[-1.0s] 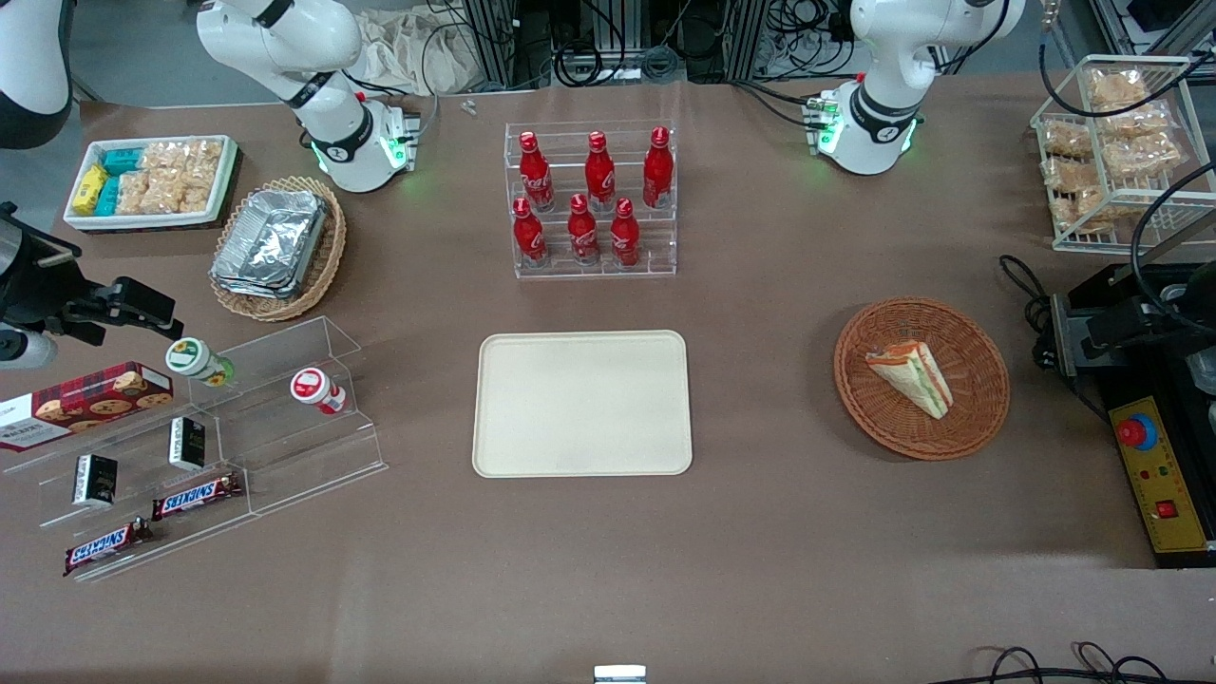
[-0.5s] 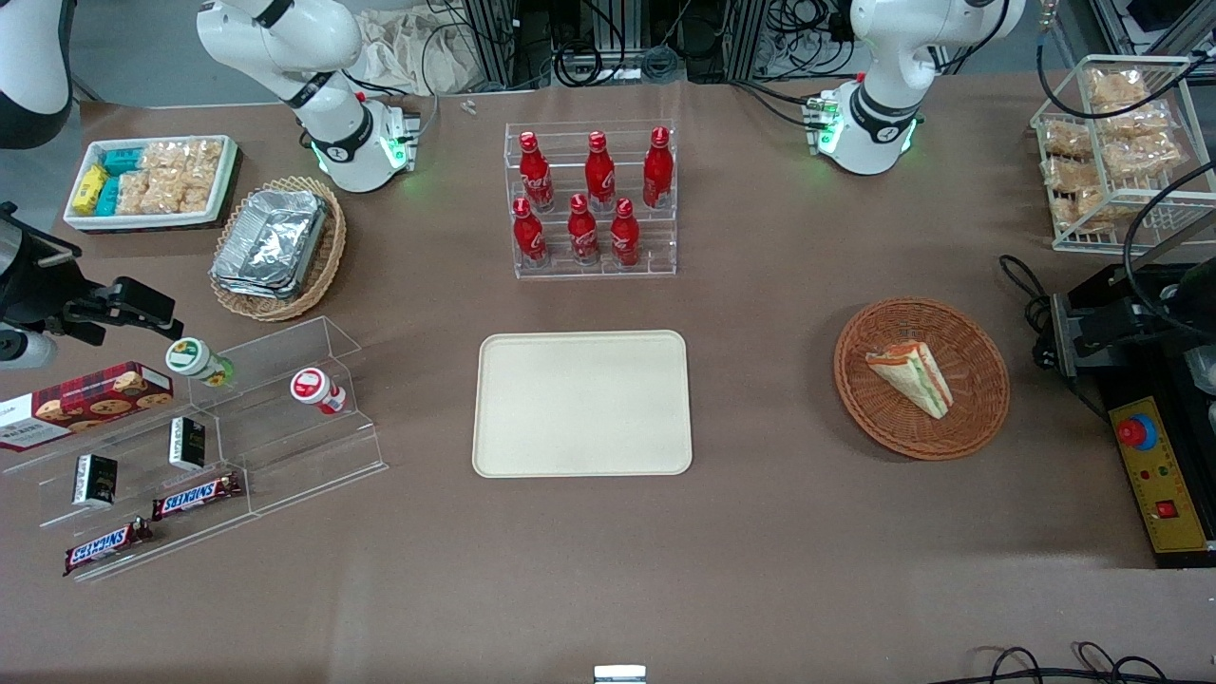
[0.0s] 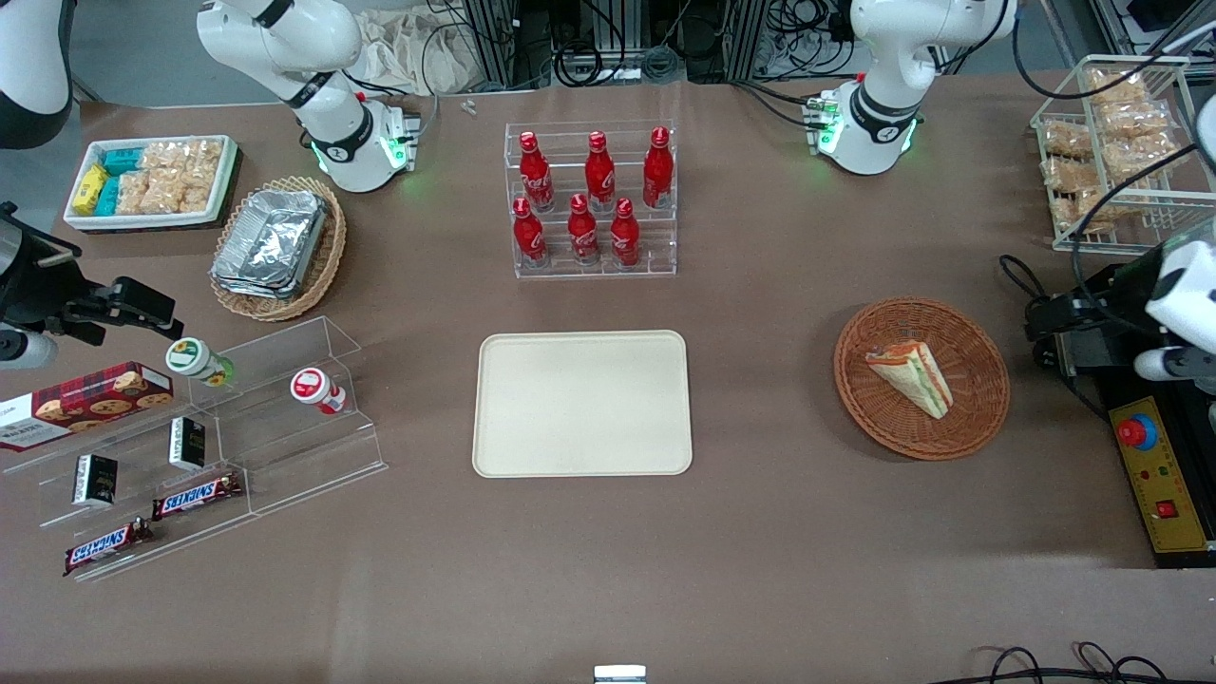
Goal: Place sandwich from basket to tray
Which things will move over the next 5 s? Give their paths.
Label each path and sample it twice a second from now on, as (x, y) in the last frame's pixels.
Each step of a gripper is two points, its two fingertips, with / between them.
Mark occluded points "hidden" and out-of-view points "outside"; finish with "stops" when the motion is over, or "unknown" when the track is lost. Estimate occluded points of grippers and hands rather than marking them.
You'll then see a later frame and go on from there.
triangular sandwich: (912, 376) (912, 376) (912, 376) (912, 376) (913, 376) (918, 375) (905, 380) (851, 389) (773, 403) (718, 408) (682, 408)
gripper: (1031, 336)/(1099, 331) (955, 334)/(1011, 324) (922, 347)/(970, 327) (905, 368)/(947, 343) (896, 377)/(934, 351) (905, 373)/(919, 362) (909, 373)/(916, 367) (835, 374)/(844, 369) (756, 384)/(765, 381) (694, 385)/(703, 383) (657, 393)/(666, 392)

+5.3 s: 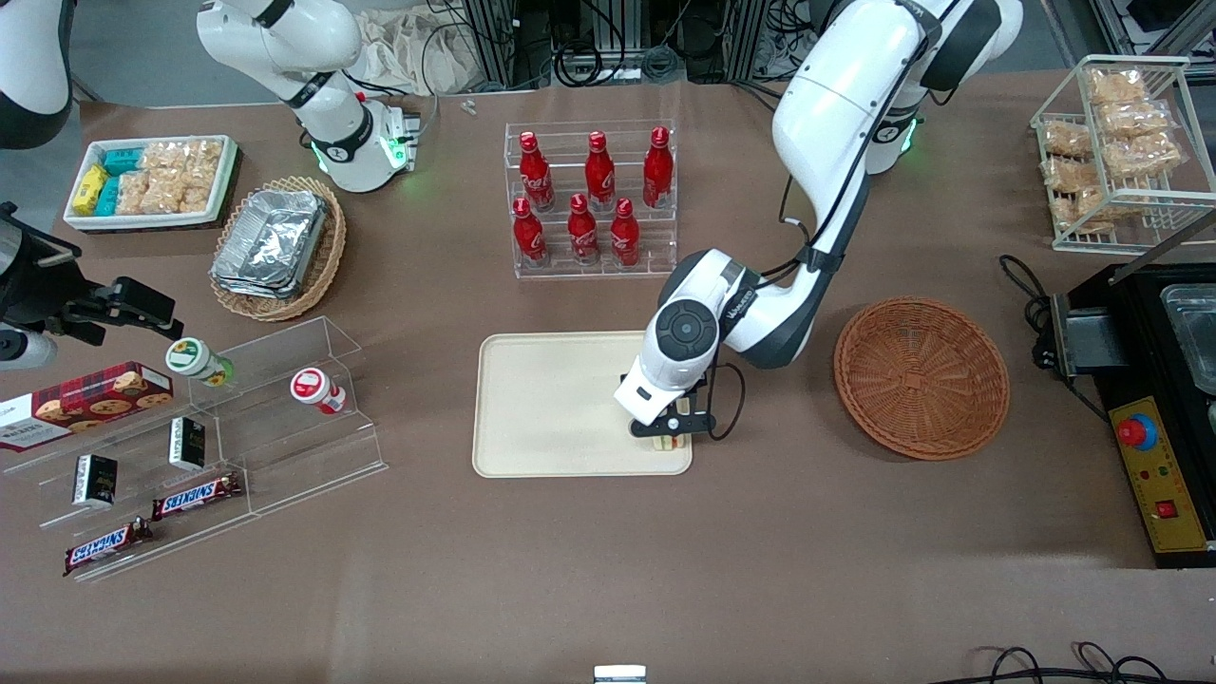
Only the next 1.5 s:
gripper: (651, 394)/(666, 393) (649, 397)/(700, 387) (785, 406)/(844, 379) (925, 419)/(977, 379)

